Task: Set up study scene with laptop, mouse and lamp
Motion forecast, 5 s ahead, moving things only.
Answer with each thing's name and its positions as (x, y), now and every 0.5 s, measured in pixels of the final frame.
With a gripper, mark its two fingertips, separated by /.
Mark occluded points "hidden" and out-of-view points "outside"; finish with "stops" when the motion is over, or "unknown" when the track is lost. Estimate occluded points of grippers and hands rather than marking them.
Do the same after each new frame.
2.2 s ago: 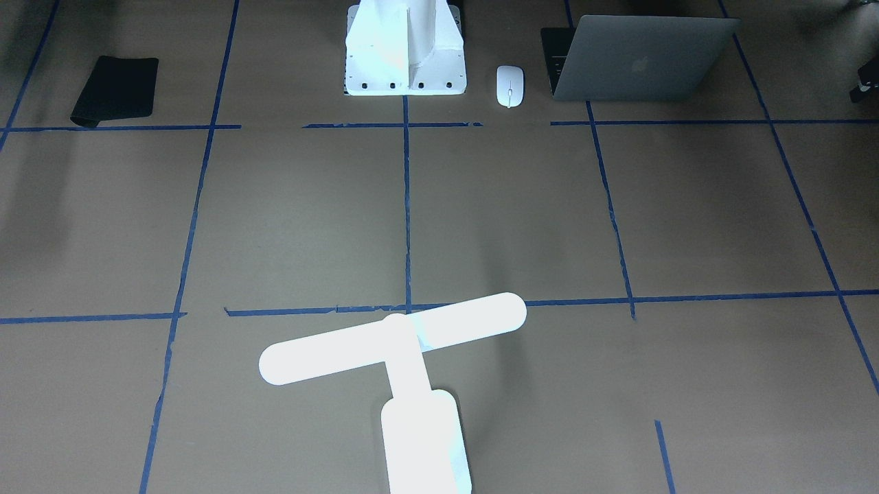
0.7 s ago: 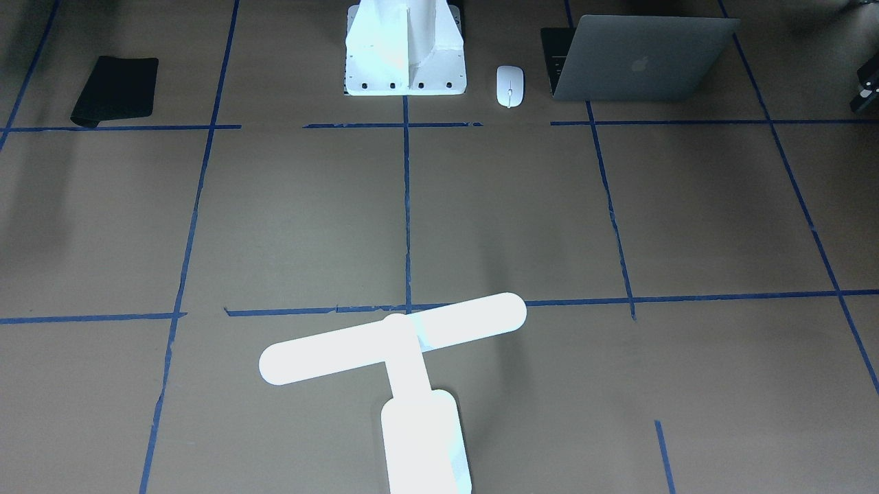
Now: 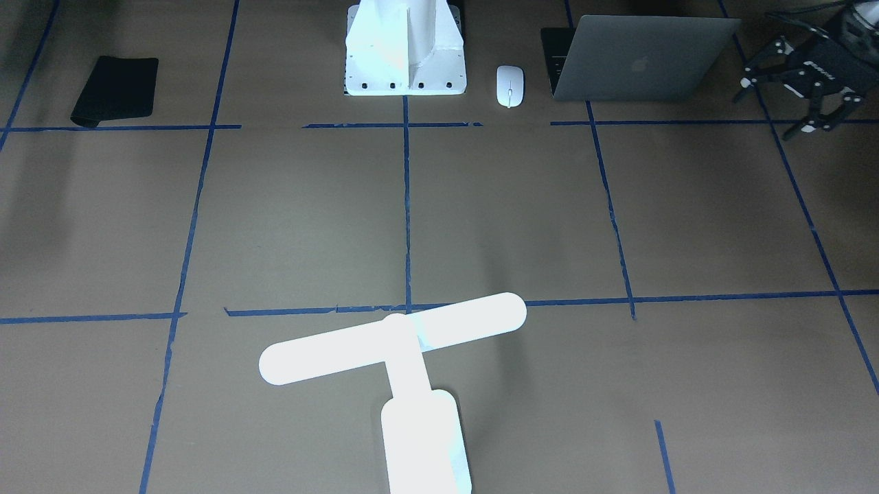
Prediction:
grey laptop: (633, 58) (633, 58) (633, 58) (633, 58) (633, 58) (633, 57) (631, 56) (638, 72) (647, 89) (648, 109) (621, 142)
robot's left gripper: (784, 135)/(738, 101) (708, 101)/(680, 59) (662, 61)/(647, 16) (662, 42)/outside (663, 40)/outside (659, 48)/(653, 8) (645, 39)/(644, 26) (653, 52)/(653, 49) (683, 71)/(683, 69) (672, 96)/(672, 94) (641, 124)/(640, 122)

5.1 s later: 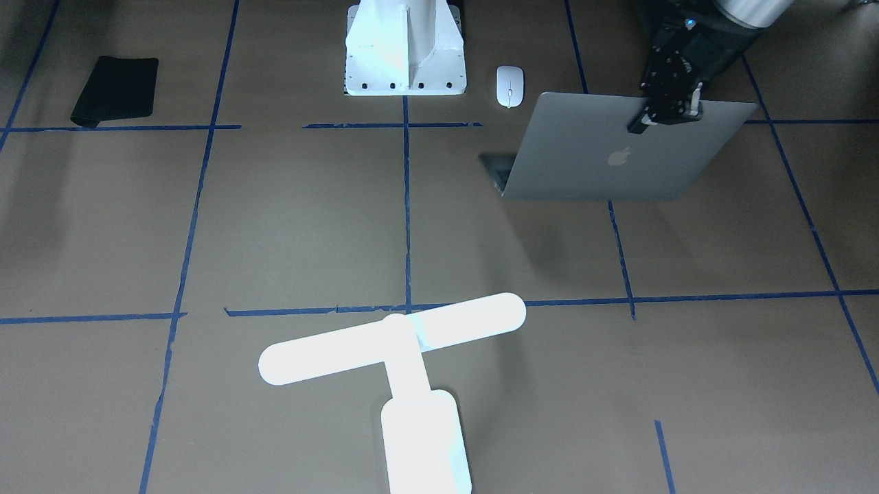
grey laptop: (617, 147) (557, 222) (528, 252) (499, 281) (488, 292) stops
robot's left gripper: (633, 131)/(632, 128) (562, 206)/(561, 203) (495, 278)/(495, 275) (495, 298)/(494, 292) (528, 287)/(520, 242) (621, 224)/(599, 176) (761, 200)/(715, 158) (821, 159)/(763, 143) (837, 142)/(783, 130) stops
robot's right gripper: outside outside outside outside outside outside outside outside (15, 139)/outside (46, 100)/(3, 106) (62, 94)/(20, 98)

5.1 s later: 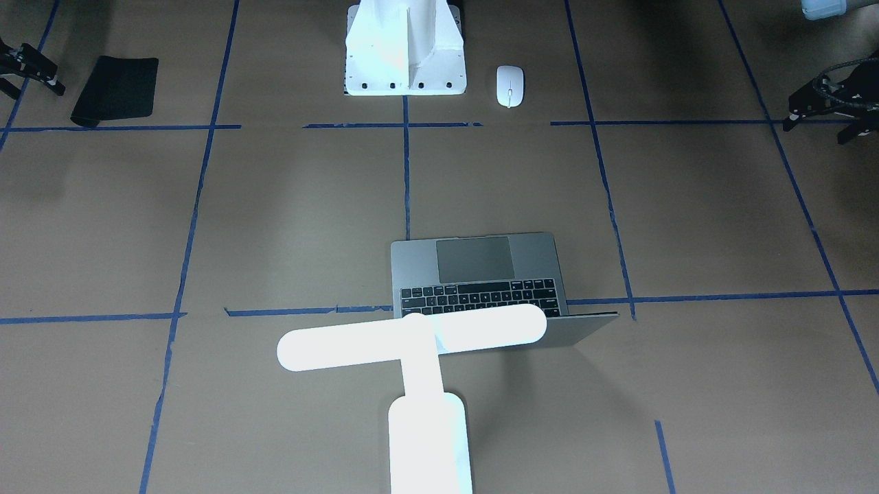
black mouse pad: (117, 89) (117, 89) (117, 89) (118, 89) (121, 89) (126, 92) (141, 115) (165, 151) (218, 207) (274, 266) (311, 295)
robot's right gripper: (62, 94)/(21, 97) (74, 97)/(34, 100) (100, 104)/(62, 106) (104, 108)/(82, 109) (101, 106)/(86, 107) (95, 105)/(94, 105) (114, 119)/(113, 119) (138, 154)/(137, 155) (193, 209)/(193, 209) (262, 274)/(261, 274) (295, 317)/(294, 317)

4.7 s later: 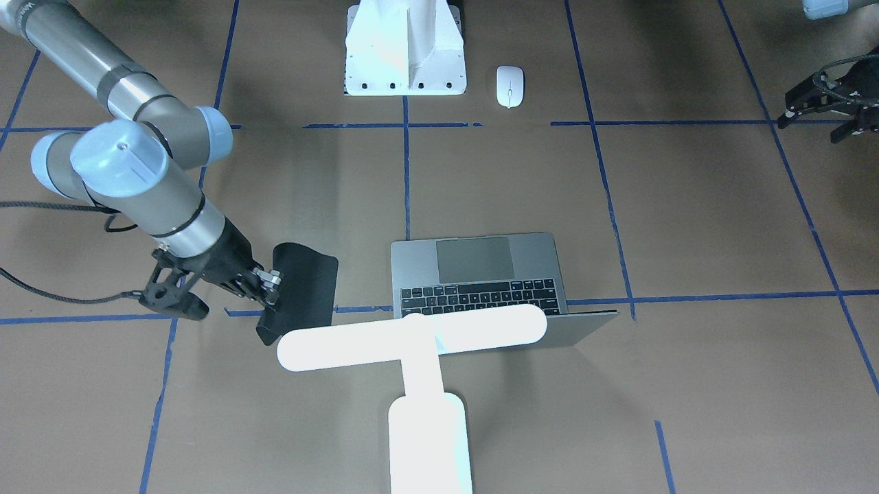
black mouse pad: (301, 294) (320, 296) (318, 298) (315, 300) (312, 304) (308, 310) stops
robot's left gripper: (831, 136)/(782, 123) (829, 136)/(780, 123) (827, 135)/(778, 121) (827, 135)/(778, 121) (826, 134)/(778, 120) (825, 131)/(776, 118) (782, 129)/(733, 113) (709, 137)/(661, 127) (631, 112)/(585, 106) (580, 88)/(538, 84) (544, 72)/(505, 68)
robot's right gripper: (277, 305)/(276, 305) (303, 319)/(302, 318) (294, 317)/(293, 316) (285, 314)/(285, 314) (282, 317)/(271, 314) (286, 317)/(246, 307) (224, 296)/(176, 293) (89, 261)/(35, 269) outside outside outside

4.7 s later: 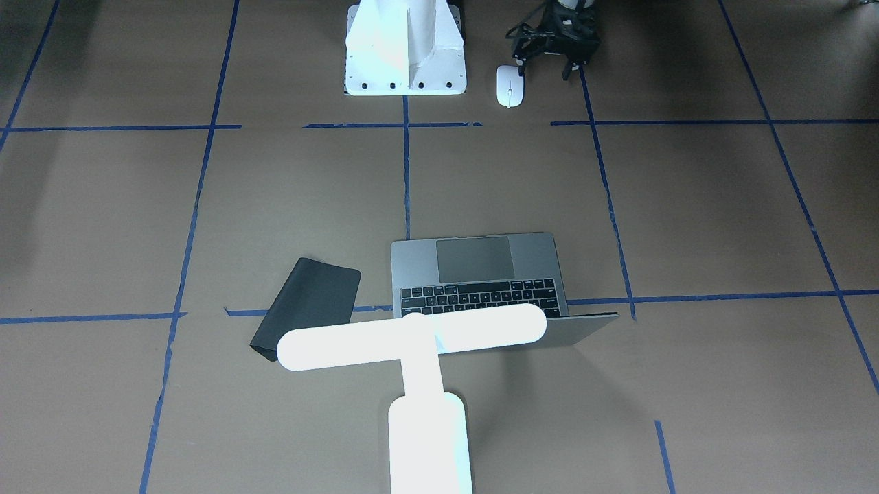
white computer mouse: (510, 86) (510, 86) (510, 86) (510, 86) (510, 86) (509, 89) (508, 91) (509, 93) (491, 102) (470, 112) (443, 129)
robot's left gripper: (562, 77)/(522, 74) (534, 70)/(495, 66) (533, 72)/(494, 68) (532, 73)/(494, 69) (526, 74)/(488, 70) (518, 81)/(488, 78) (520, 87)/(493, 85) (520, 88)/(494, 87) (518, 83)/(492, 81) (506, 90)/(477, 87) (456, 128)/(426, 124)

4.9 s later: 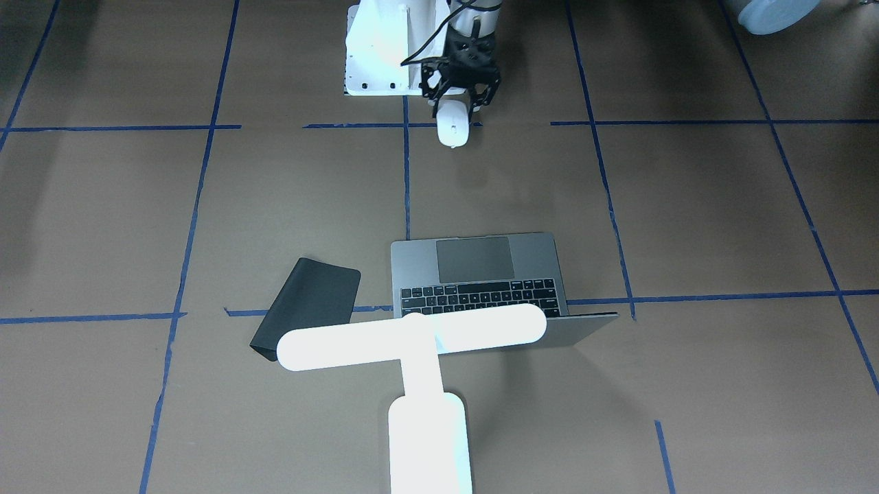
white computer mouse: (453, 121) (400, 167) (347, 214) (294, 260) (292, 267) (292, 273) stops
robot's left gripper: (466, 119)/(436, 116) (406, 166)/(374, 164) (338, 213)/(305, 213) (312, 251)/(278, 251) (312, 269)/(277, 270) (305, 260)/(253, 260) (311, 256)/(257, 256) (378, 213)/(325, 209) (449, 179)/(398, 170) (502, 175)/(452, 162) (580, 177)/(529, 157)

